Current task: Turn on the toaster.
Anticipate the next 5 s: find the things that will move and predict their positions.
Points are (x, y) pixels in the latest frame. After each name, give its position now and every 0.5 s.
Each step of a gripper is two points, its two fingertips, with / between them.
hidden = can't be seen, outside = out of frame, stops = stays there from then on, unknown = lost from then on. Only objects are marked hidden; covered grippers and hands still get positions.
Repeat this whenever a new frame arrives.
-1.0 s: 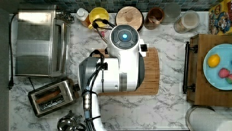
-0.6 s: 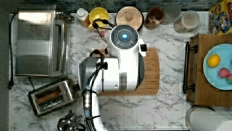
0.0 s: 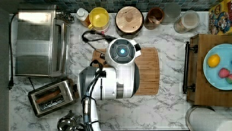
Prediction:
gripper: (116, 62)/(112, 60) (98, 72)/(95, 72) (83, 81)/(80, 83) (78, 86)/(75, 88) (79, 86)/(76, 87) (80, 84)/(77, 85) (82, 83)/(79, 84) (82, 82)/(79, 83) stops

